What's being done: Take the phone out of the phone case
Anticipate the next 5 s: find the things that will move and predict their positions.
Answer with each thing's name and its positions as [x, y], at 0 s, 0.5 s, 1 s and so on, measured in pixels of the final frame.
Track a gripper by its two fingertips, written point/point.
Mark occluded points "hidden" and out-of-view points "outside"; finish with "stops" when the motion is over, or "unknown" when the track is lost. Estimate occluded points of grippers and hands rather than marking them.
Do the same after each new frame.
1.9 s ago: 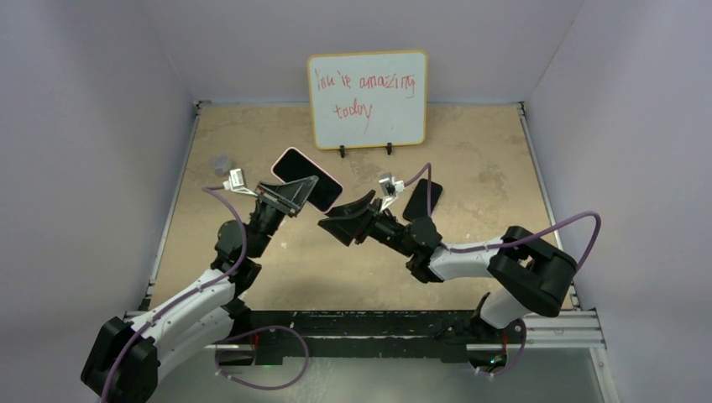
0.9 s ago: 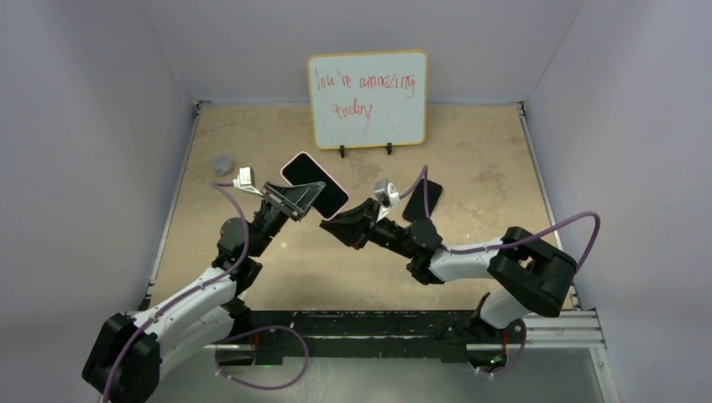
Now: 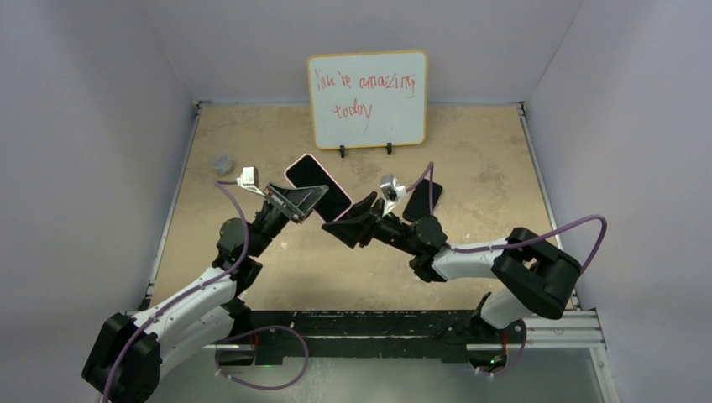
robot's right gripper: [323, 222]/[326, 213] [328, 222]/[328, 221] [339, 210]/[342, 202] [354, 208]/[358, 198] [344, 207]/[346, 201] [341, 210]/[341, 208] [338, 213]/[337, 210] [336, 212]/[336, 209] [334, 210]/[334, 207] [335, 216]/[337, 210] [332, 204]/[336, 196]

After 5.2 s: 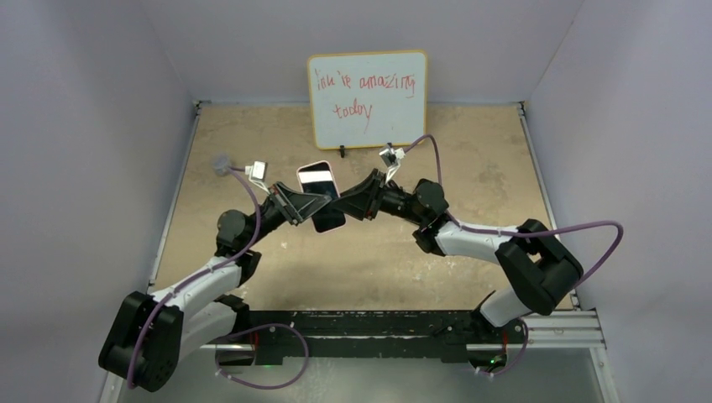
phone in pink case: [322, 196] [319, 195] [313, 191] [311, 192] [320, 193] [316, 196] [309, 194] [304, 187] stops
robot's left gripper: [330, 197]/[331, 197] [327, 194]/[328, 195] [321, 189]/[321, 190] [317, 189]/[317, 190] [320, 190]/[320, 193] [321, 191]/[321, 192] [308, 187]/[308, 187] [304, 184]/[304, 183] stops
robot's right gripper: [331, 201]/[332, 198] [331, 205]/[333, 199] [325, 211]/[326, 206] [326, 212]/[326, 211] [337, 207]/[337, 206] [335, 209]/[335, 208] [336, 216]/[339, 208] [323, 221]/[325, 213] [321, 213]/[322, 211] stops

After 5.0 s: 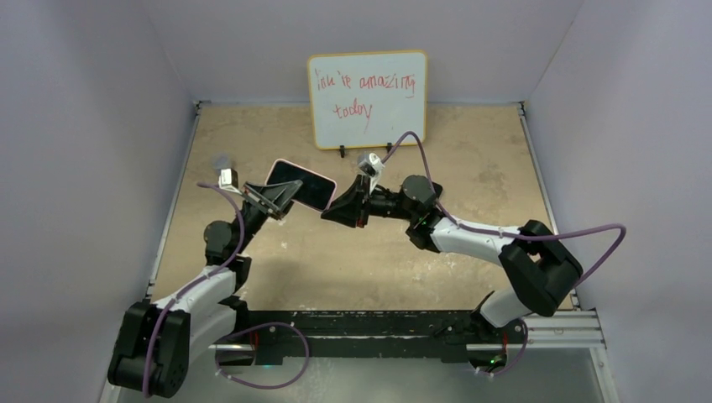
robot's left gripper: [303, 183]/[302, 182] [302, 179]/[301, 178] [302, 177]/[302, 176] [314, 190]/[313, 190] [314, 192]/[313, 191] [313, 191]/[312, 191] [311, 191]/[310, 190] [311, 191]/[310, 191] [311, 193]/[310, 193] stops
robot's right gripper: [322, 211]/[323, 208] [323, 202]/[324, 201] [325, 199]/[326, 197] [344, 199]/[351, 192] [351, 190]/[356, 182] [349, 189]/[351, 184] [346, 189]/[348, 184] [338, 191]/[339, 188] stops

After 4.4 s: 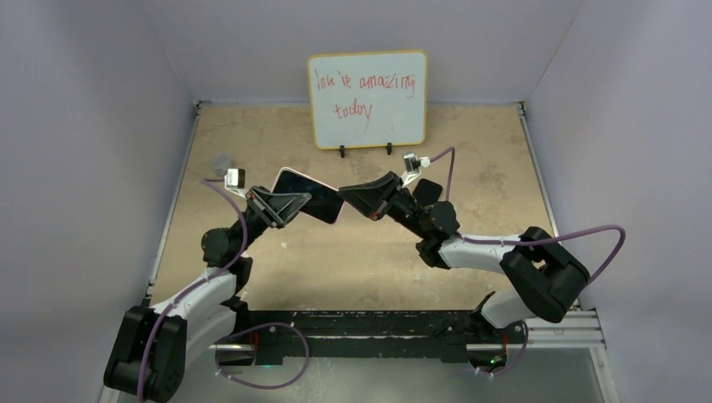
robot's right gripper: [338, 191]/[338, 189] [338, 193]/[338, 192] [336, 192]/[336, 191] [348, 195]/[347, 184] [350, 213]/[356, 198] [330, 231]/[335, 215] [330, 227]/[333, 214] [328, 225]/[332, 211] [328, 229]/[330, 216] stops

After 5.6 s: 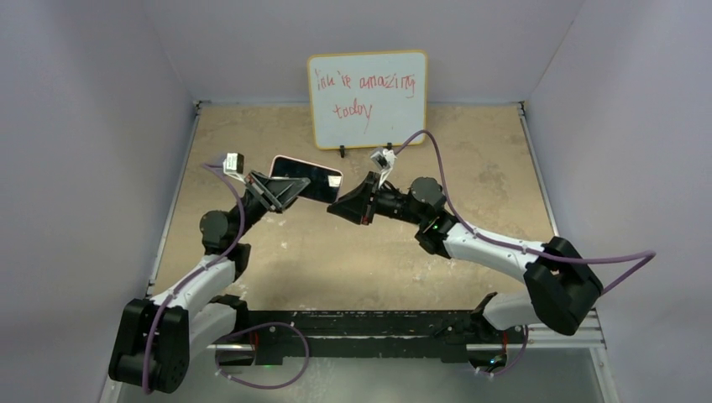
phone in pink case: [306, 179] [302, 173] [309, 185] [315, 192] [314, 191] [311, 190] [311, 192] stops
robot's left gripper: [311, 181]/[310, 180] [309, 176]/[309, 175] [314, 185]/[315, 185] [320, 193]/[320, 193] [319, 192]/[318, 192] stops
robot's right gripper: [329, 204]/[330, 202] [329, 196]/[330, 195] [336, 204]/[337, 203] [357, 186]/[366, 181] [351, 173]/[359, 168] [340, 177]/[346, 172] [342, 173]/[345, 169] [339, 175]/[341, 172] stops

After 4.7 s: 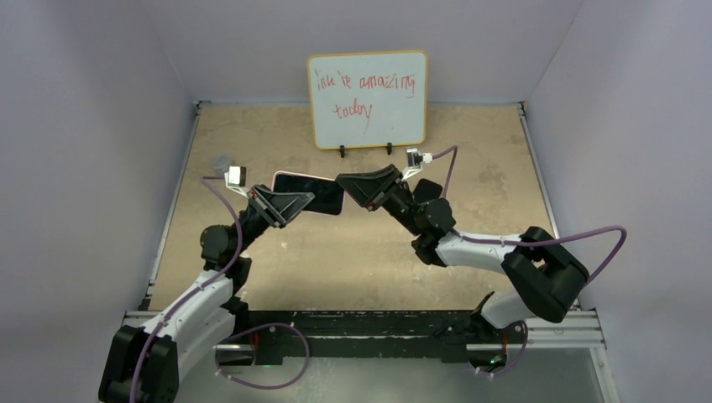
phone in pink case: [308, 193] [306, 195] [304, 194] [301, 192] [300, 190] [300, 190] [301, 190] [306, 192] [313, 203] [325, 219] [335, 225]
robot's left gripper: [314, 193]/[313, 193] [312, 195]/[312, 195] [310, 194]/[309, 194] [308, 192]/[307, 194] [306, 185]/[305, 187] [304, 183]/[303, 185] [306, 188]/[305, 189] [309, 189]/[309, 188] [317, 197]/[317, 197] [314, 223]/[322, 217] [296, 230]/[310, 223]
robot's right gripper: [337, 177]/[338, 175] [336, 178]/[336, 177] [335, 175]/[335, 175] [334, 172]/[333, 172] [331, 164]/[330, 165] [332, 163]/[331, 163] [330, 175]/[330, 175] [328, 192]/[328, 192] [333, 202]/[333, 202] [341, 220]/[342, 220] [355, 224]/[356, 224]

